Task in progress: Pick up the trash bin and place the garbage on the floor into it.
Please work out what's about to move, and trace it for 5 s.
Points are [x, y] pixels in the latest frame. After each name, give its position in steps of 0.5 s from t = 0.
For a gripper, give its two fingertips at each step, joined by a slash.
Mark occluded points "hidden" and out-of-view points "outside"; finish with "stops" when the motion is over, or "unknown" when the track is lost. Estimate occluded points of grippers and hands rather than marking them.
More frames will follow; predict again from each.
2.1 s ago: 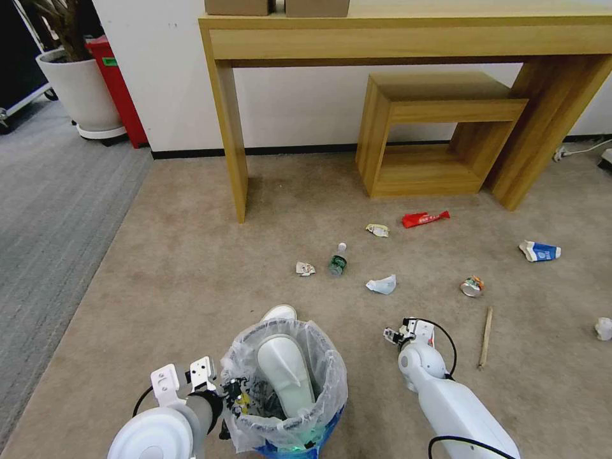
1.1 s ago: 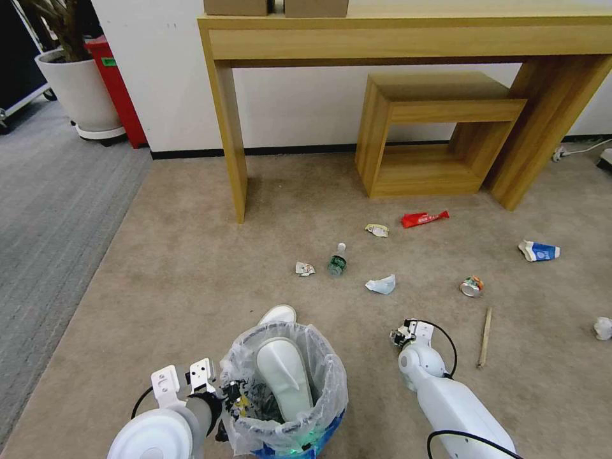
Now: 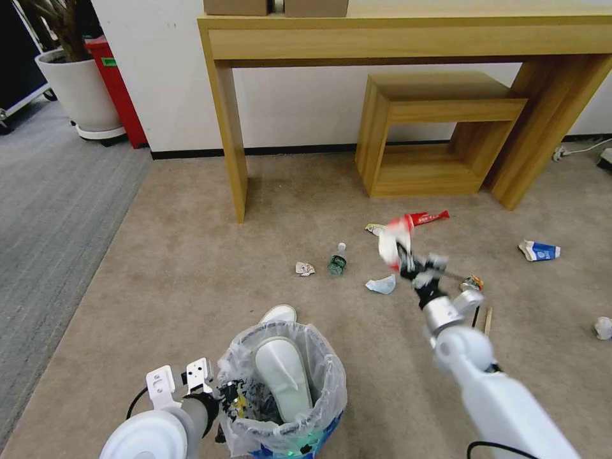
blue trash bin with plastic liner: [282, 395] [277, 389] [272, 384] [273, 384] [274, 386] [274, 386] [271, 387] [259, 381] [248, 370] [246, 369] [242, 369]
crushed red and white paper cup: [396, 243] [342, 266] [293, 289] [288, 326] [278, 347] [279, 382] [277, 407] [266, 401] [256, 391] [252, 390] [247, 391]
robot's left gripper: [236, 385]/[237, 385] [232, 379]/[232, 379] [227, 377]/[227, 377] [230, 378]/[230, 378] [231, 379]/[231, 378] [232, 380]/[232, 380] [229, 378]/[229, 378] [214, 379]/[214, 379] [201, 366]/[202, 366] [197, 360]/[197, 360] [194, 364]/[195, 364]
robot's right gripper: [400, 241]/[400, 241] [338, 225]/[338, 225] [295, 281]/[295, 281] [290, 323]/[290, 323] [280, 342]/[280, 342] [279, 349]/[273, 353] [299, 288]/[281, 299] [349, 228]/[329, 230] [424, 205]/[400, 203] [487, 238]/[451, 231] [515, 258]/[473, 247]

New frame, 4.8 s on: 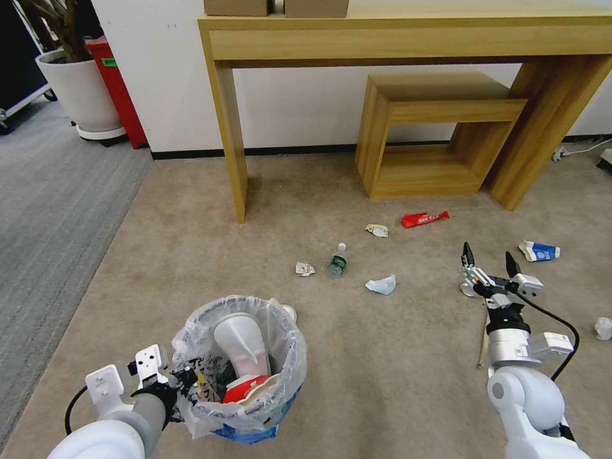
blue trash bin with plastic liner: [241, 368] [243, 370] [245, 372] [233, 379] [214, 385] [212, 378] [223, 376] [234, 367] [240, 365] [244, 365] [245, 366]
crushed red and white paper cup: [247, 390] [248, 391] [250, 393] [237, 399] [217, 405] [218, 399] [228, 397] [239, 388] [244, 386] [248, 386] [249, 387]
robot's left gripper: [193, 363]/[194, 363] [194, 363]/[195, 363] [199, 364]/[199, 364] [198, 366]/[198, 366] [157, 376]/[157, 375] [165, 373]/[165, 373] [177, 371]/[177, 371] [190, 363]/[190, 363] [196, 359]/[196, 358] [199, 358]/[200, 358] [201, 359]/[201, 358]
robot's right gripper: [511, 254]/[469, 244] [511, 267]/[469, 256] [514, 275]/[470, 263] [511, 275]/[466, 265] [501, 273]/[456, 264] [497, 275]/[453, 265] [502, 278]/[458, 267] [502, 278]/[458, 267] [497, 279]/[454, 269] [487, 279]/[445, 270] [486, 279]/[444, 270]

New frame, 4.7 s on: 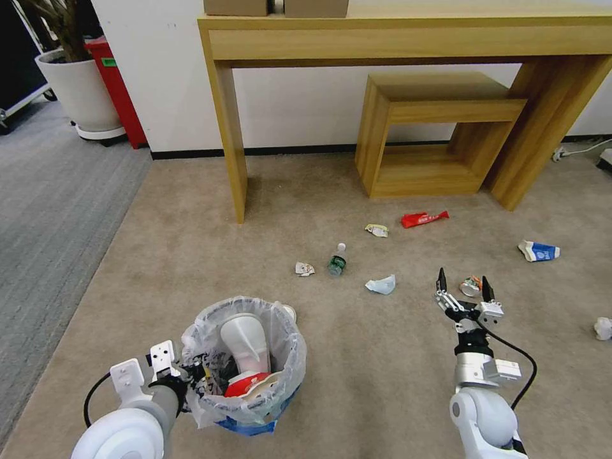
crumpled white printed paper: [305, 269] [305, 269] [305, 269] [301, 269] [273, 272] [246, 275] stops
robot's right gripper: [487, 279]/[444, 270] [486, 280]/[444, 271] [485, 278]/[443, 270] [483, 279]/[440, 272] [486, 278]/[442, 271] [488, 278]/[444, 271] [486, 278]/[442, 272] [486, 279]/[441, 273] [484, 277]/[439, 271] [478, 273]/[433, 269] [474, 275]/[429, 273]

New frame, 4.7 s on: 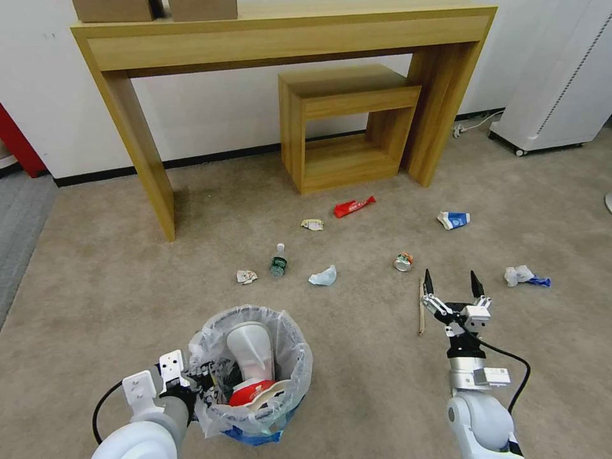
crumpled white printed paper: [247, 276] [246, 282] [245, 287] [244, 292] [246, 292] [264, 292] [311, 291] [351, 291] stops

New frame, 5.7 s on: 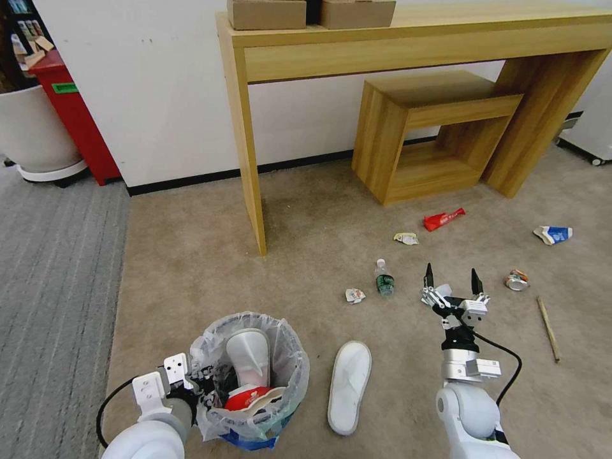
blue trash bin with plastic liner: [251, 381] [251, 381] [251, 379] [252, 378] [251, 379] [249, 384] [247, 388] [249, 390] [250, 392] [251, 394] [253, 397]
crushed red and white paper cup: [249, 400] [249, 400] [250, 399] [252, 396] [251, 397] [248, 401] [245, 405] [247, 407] [248, 409] stops
crumpled white printed paper: [355, 296] [358, 314] [360, 321] stops
robot's right gripper: [475, 271]/[431, 265] [474, 270]/[431, 264] [476, 267]/[432, 261] [486, 259]/[441, 253] [487, 264]/[446, 252] [463, 257]/[429, 245] [407, 275]/[377, 268] [387, 310]/[357, 304] [390, 315]/[360, 310] [389, 314]/[359, 309] [385, 316]/[355, 312]

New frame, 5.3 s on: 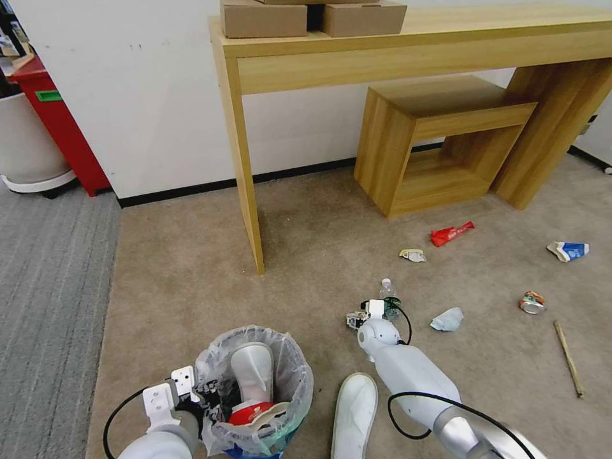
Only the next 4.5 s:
blue trash bin with plastic liner: [254, 399] [255, 401] [255, 401] [254, 401] [254, 394] [251, 385] [250, 385] [250, 388] stops
crumpled white printed paper: [360, 321] [360, 321] [361, 320] [363, 317] [361, 269] [323, 230] [273, 281] [295, 326] [278, 334] [261, 343]
robot's right gripper: [382, 319]/[353, 315] [376, 319]/[350, 316] [367, 316]/[352, 314] [363, 311]/[363, 311] [362, 280]/[362, 280] [325, 230]/[324, 230] [270, 279]/[270, 280] [292, 325]/[292, 325] [288, 341]/[288, 341] [256, 340]/[256, 340]

